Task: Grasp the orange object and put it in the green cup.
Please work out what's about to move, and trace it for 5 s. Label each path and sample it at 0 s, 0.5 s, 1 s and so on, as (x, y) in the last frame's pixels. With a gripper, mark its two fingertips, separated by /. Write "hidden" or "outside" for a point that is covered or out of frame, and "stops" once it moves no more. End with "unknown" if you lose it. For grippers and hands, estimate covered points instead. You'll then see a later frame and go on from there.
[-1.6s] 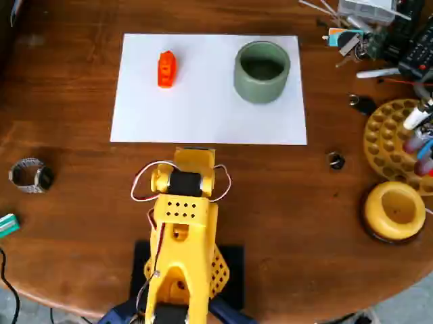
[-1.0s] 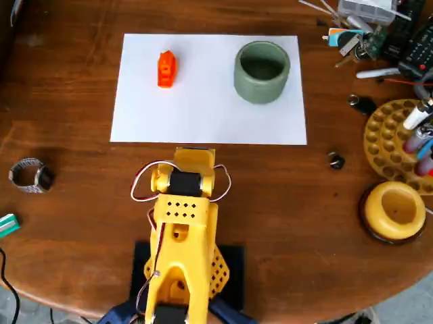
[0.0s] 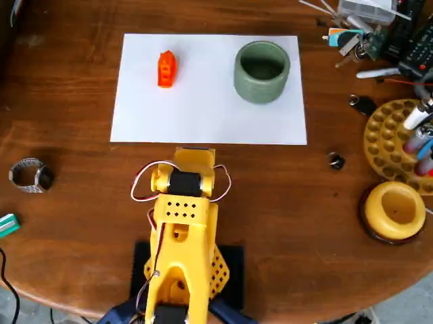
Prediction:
orange toy boat: (167, 69) (167, 69) (167, 69) (167, 69) (167, 69) (167, 69) (167, 69) (164, 66) (177, 52) (225, 26) (267, 34)
gripper: (199, 169)/(200, 168) (196, 150)/(199, 146) (171, 109)/(173, 108) (166, 99)/(168, 98) (160, 80)/(170, 78) (157, 72)/(171, 69) (156, 67)/(170, 64) (159, 65)/(163, 64) (169, 50)/(173, 50) (230, 23)/(235, 24) (264, 34)/(268, 36)

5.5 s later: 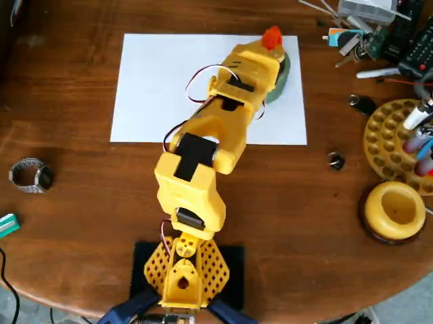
orange toy boat: (270, 42) hidden hidden (263, 70) stops
gripper: (266, 42)/(271, 43) (265, 43)/(284, 50) (231, 46)/(242, 49) (216, 98)/(216, 98) (205, 158)/(205, 158) (210, 150)/(210, 150) (193, 161)/(193, 161) (196, 168)/(196, 168) (204, 168)/(204, 168) stops

